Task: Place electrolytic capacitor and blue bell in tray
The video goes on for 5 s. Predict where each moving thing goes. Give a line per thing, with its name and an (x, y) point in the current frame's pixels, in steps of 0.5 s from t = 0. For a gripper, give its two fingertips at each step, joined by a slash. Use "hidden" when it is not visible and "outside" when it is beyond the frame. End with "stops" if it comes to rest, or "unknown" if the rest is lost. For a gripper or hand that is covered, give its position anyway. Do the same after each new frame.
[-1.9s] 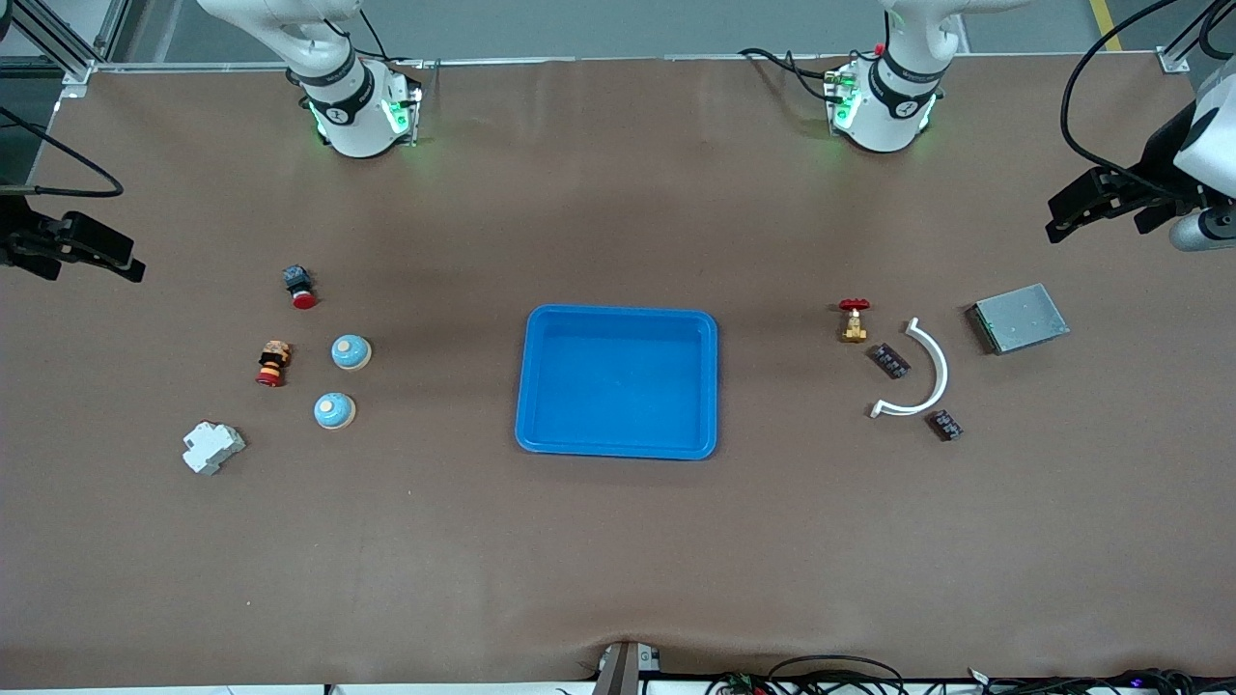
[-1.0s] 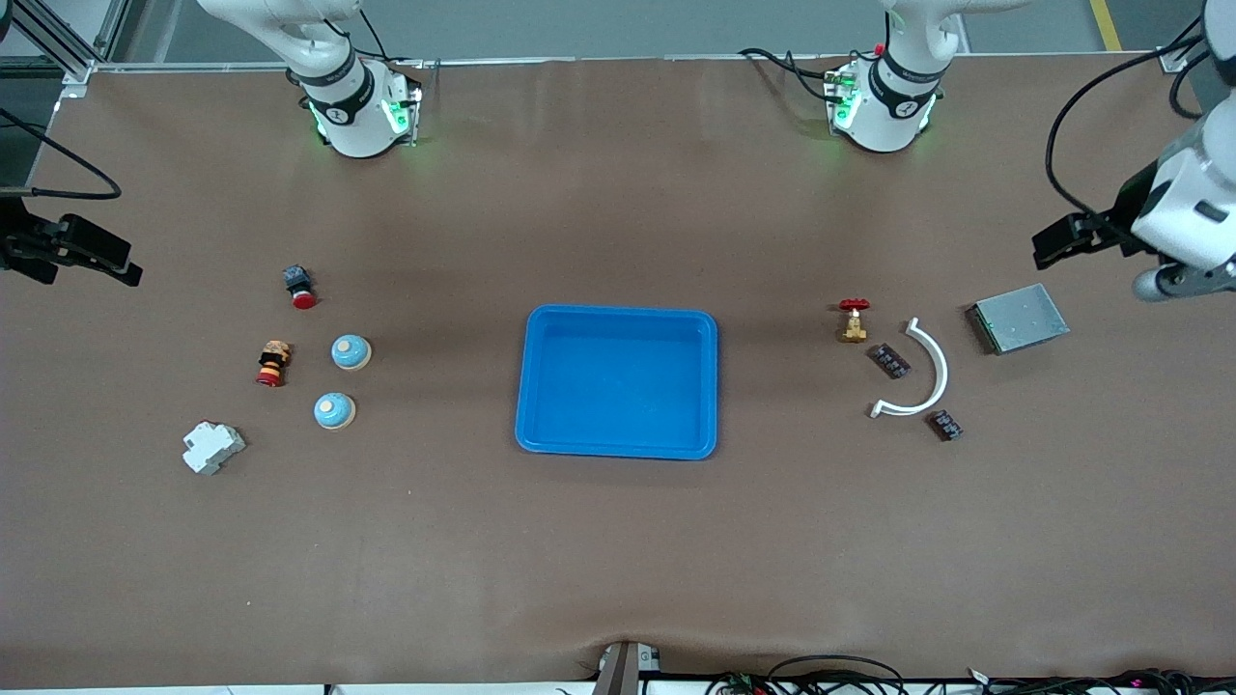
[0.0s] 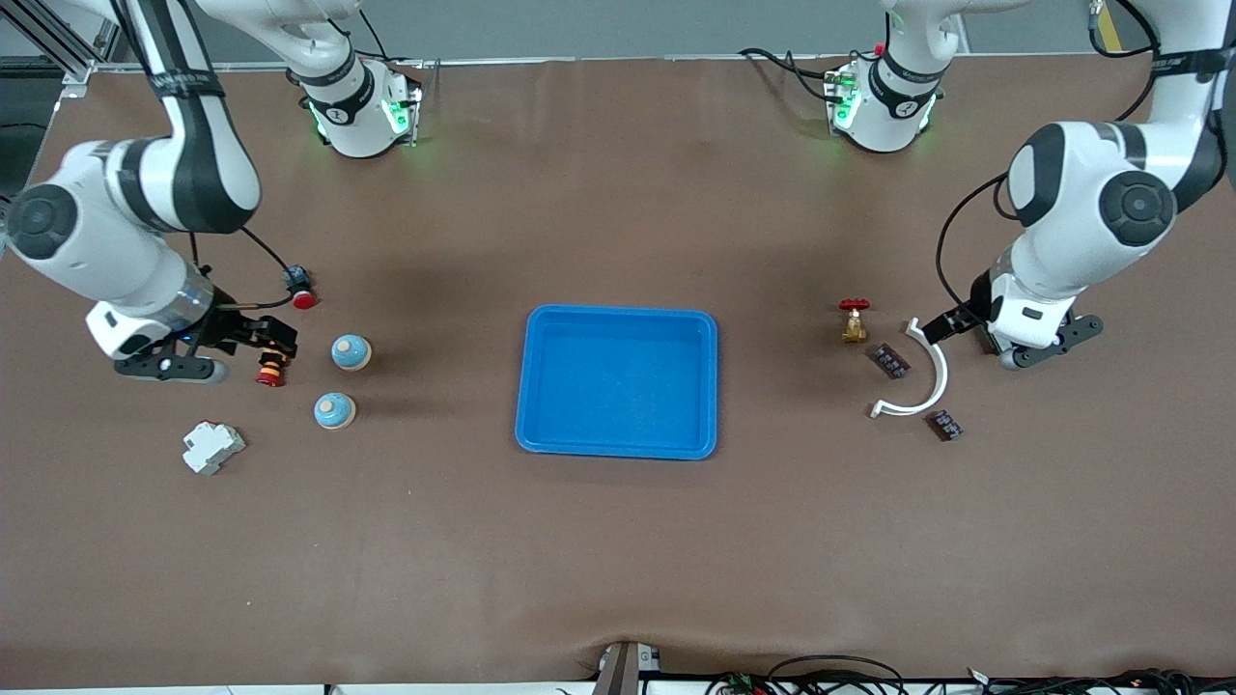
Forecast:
blue bell: (352, 351) (352, 351) (352, 351) (352, 351) (352, 351) (352, 351) (373, 345) (437, 337) (514, 349) (560, 360) (572, 359)
black electrolytic capacitor: (888, 361) (888, 361) (888, 361) (888, 361) (892, 365) (868, 363) (785, 359) (703, 362) (679, 365) stops
robot's left gripper: (932, 339)/(981, 316) (913, 355)/(947, 330) (895, 374)/(919, 350) (886, 372)/(903, 354) (886, 373)/(895, 362) (879, 375)/(889, 363) (777, 367)/(785, 353) (694, 370)/(699, 355) (671, 368)/(676, 354) (670, 383)/(681, 351) (728, 398)/(749, 348)
robot's right gripper: (234, 350)/(290, 352) (269, 349)/(320, 350) (296, 358)/(344, 360) (308, 357)/(356, 357) (315, 356)/(362, 356) (328, 355)/(359, 355) (346, 346)/(379, 347) (420, 335)/(453, 341) (502, 346)/(533, 357) (543, 357)/(573, 370) (556, 357)/(585, 369)

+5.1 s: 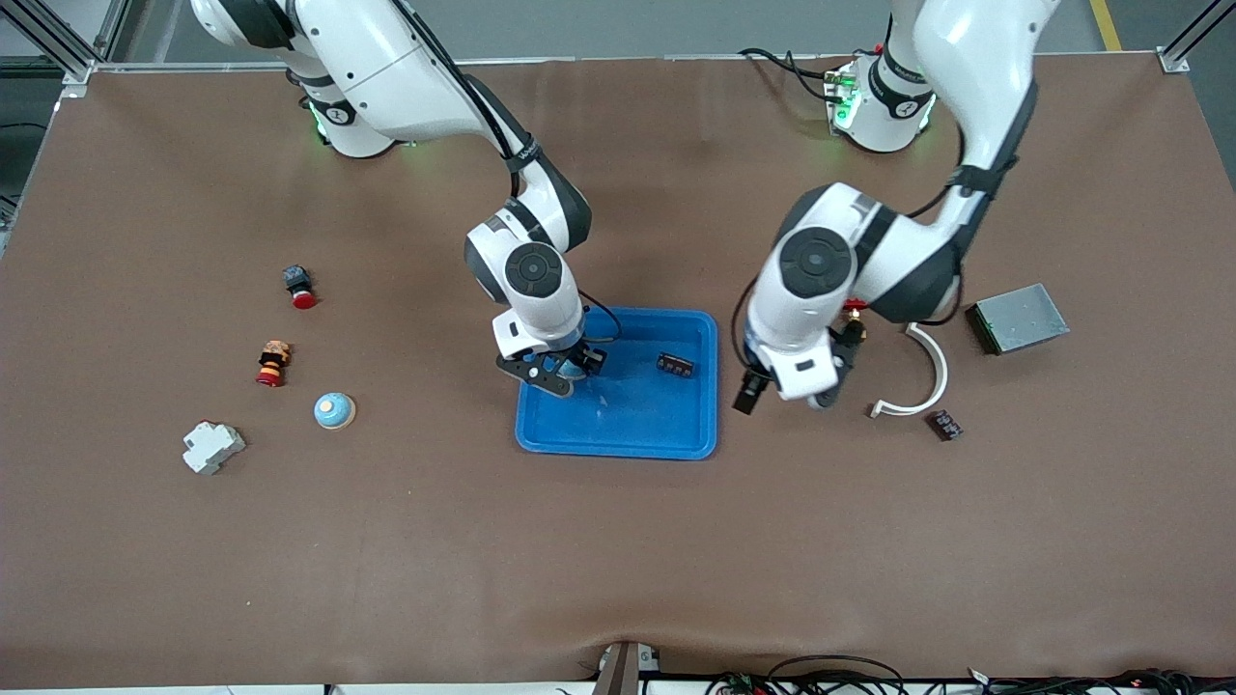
blue bell: (334, 409) (334, 409) (334, 409) (334, 409) (334, 409) (334, 409) (334, 409) (334, 409) (334, 409) (336, 408) (366, 404)
black electrolytic capacitor: (944, 425) (944, 425) hidden hidden hidden (944, 425) (944, 428) (923, 425) (846, 414) (771, 405) (719, 402)
robot's left gripper: (744, 401)/(767, 351) (839, 412)/(867, 363) (899, 423)/(923, 373) (913, 438)/(933, 389) (936, 447)/(956, 401) (937, 441)/(959, 401) (937, 432)/(946, 417) (918, 426)/(926, 409) (838, 418)/(844, 399) (747, 400)/(752, 382) (706, 412)/(708, 394)
robot's right gripper: (556, 357)/(585, 369) (553, 355)/(590, 371) (535, 350)/(585, 365) (424, 385)/(480, 397) (326, 392)/(385, 393) (274, 409)/(331, 406) (284, 415)/(337, 412) (293, 421)/(344, 418) (301, 416)/(350, 413) (314, 417)/(348, 414) (340, 407)/(376, 407)

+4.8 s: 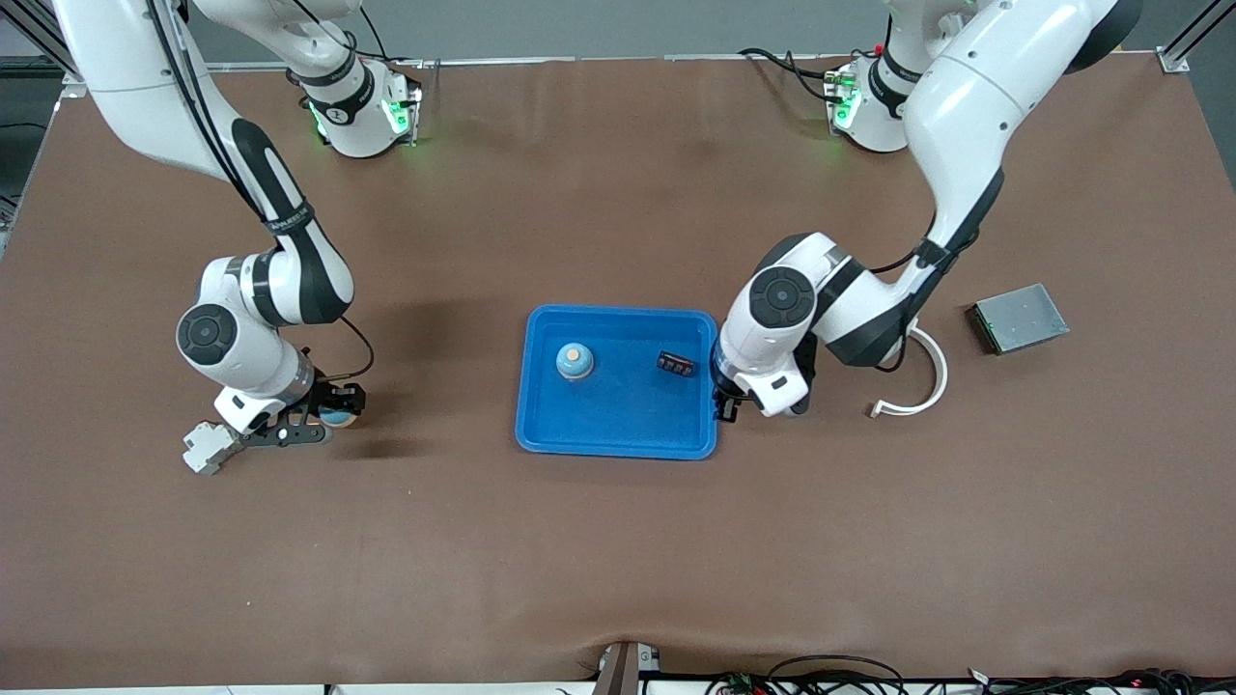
blue bell: (338, 407) (410, 398) (483, 388) (530, 388) (561, 395) stops
black electrolytic capacitor: (726, 400) (708, 405) (689, 411) stops
robot's left gripper: (719, 406)/(723, 388) (693, 422)/(694, 405) (679, 427)/(681, 409) (671, 434)/(675, 400) (699, 458)/(710, 407) (803, 439)/(833, 385) (915, 389)/(948, 334) (1048, 345)/(1101, 301) (1086, 309)/(1157, 280) (1105, 275)/(1185, 254) (1081, 263)/(1162, 245)
robot's right gripper: (321, 412)/(356, 409) (393, 399)/(429, 403) (468, 381)/(503, 391) (521, 386)/(554, 399) (546, 386)/(577, 400) (555, 389)/(585, 404) (553, 392)/(583, 407) (550, 397)/(581, 412) (548, 398)/(581, 414) (545, 387)/(590, 409) (496, 388)/(551, 405)

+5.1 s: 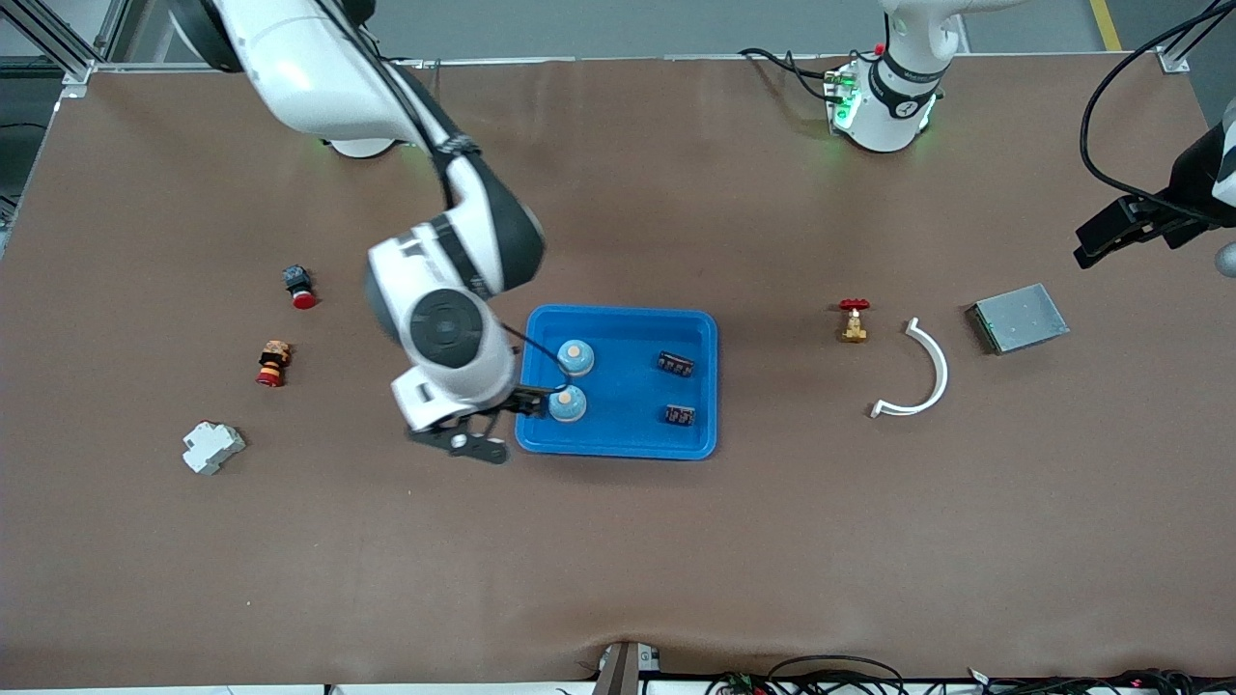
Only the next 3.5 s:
robot's left gripper: (1082, 262)/(1163, 243) (1084, 254)/(1163, 235) (1088, 255)/(1166, 235) (1090, 254)/(1167, 234) (1088, 252)/(1166, 235) (1084, 244)/(1165, 229) (1079, 226)/(1163, 215) (1075, 225)/(1159, 215)
robot's right gripper: (471, 394)/(529, 409) (334, 418)/(401, 417) (165, 407)/(242, 403) (65, 356)/(150, 355) (14, 314)/(103, 317) (0, 285)/(90, 289) (20, 293)/(105, 295) (56, 285)/(132, 289)

